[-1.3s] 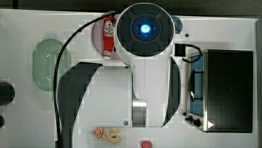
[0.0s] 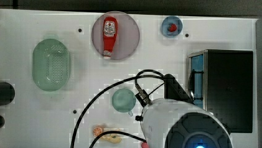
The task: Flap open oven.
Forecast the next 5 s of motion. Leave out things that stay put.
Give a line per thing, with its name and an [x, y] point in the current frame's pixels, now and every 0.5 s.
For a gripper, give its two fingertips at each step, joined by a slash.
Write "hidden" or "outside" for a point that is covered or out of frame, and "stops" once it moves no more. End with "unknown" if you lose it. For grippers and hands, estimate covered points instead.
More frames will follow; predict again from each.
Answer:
blue oven door with black handle: [196, 84] [196, 84] [196, 84] [196, 84] [196, 84] [196, 84] [196, 84] [196, 84] [187, 84] [176, 84] [174, 84]
gripper: [154, 114]/[148, 106] [164, 108]/[157, 102] [190, 101]/[182, 98] [205, 97]/[198, 95] [207, 89]/[200, 88] [204, 89]/[197, 88] [203, 89]/[196, 88] [199, 86]/[192, 87] [184, 85]/[178, 86] [165, 86]/[160, 86] [160, 89]/[155, 90]

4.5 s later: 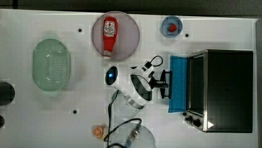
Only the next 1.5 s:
gripper: [165, 86]/[160, 86] [160, 89]/[155, 90] [159, 87]/[155, 88] [146, 80]/[142, 77]

